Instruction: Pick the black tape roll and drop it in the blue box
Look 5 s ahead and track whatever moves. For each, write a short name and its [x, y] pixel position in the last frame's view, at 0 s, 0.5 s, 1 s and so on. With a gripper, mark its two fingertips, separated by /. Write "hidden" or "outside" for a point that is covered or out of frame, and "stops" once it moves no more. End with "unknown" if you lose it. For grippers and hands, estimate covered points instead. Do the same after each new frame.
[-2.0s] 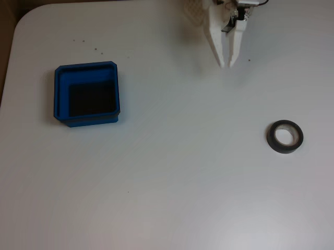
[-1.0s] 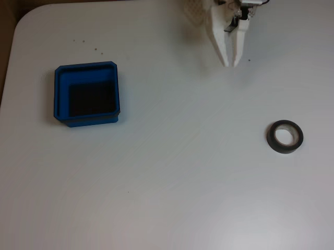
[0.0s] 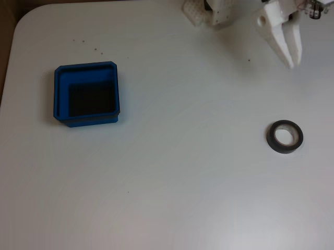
white robot gripper: [292, 68]/[298, 65] [300, 92]/[306, 88] [308, 116]/[314, 111] [301, 124]/[307, 117] [299, 129]/[310, 118] [296, 137]/[309, 125] [292, 139]/[304, 128] [290, 140]/[302, 129] [283, 129]/[295, 118] [284, 130]/[295, 119] [281, 131]/[292, 120]

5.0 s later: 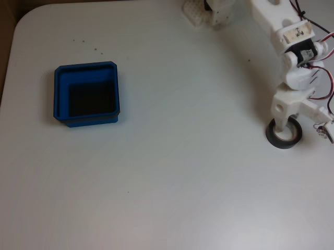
black tape roll: [284, 132] [282, 133] [277, 135] [284, 133] [260, 88] [164, 45] [85, 60] [71, 70] [78, 77] [85, 85] [92, 93]
white robot gripper: [281, 131]/[292, 120] [281, 131]/[291, 121] [284, 131]/[290, 124] [290, 130]/[297, 122] [268, 84]/[277, 77] [175, 46]/[185, 48] [92, 63]/[102, 70] [78, 72]/[86, 80] [86, 78]/[94, 85] [89, 80]/[98, 87] [89, 80]/[99, 86]

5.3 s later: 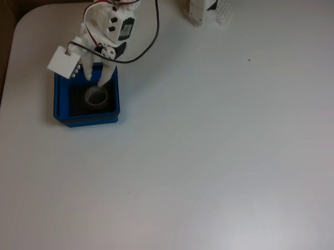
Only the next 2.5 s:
white robot gripper: [89, 80]/[99, 86] [119, 41]/[129, 47] [135, 37]/[145, 43] [164, 47]/[173, 51] [199, 57]/[207, 59] [226, 66]/[234, 66]

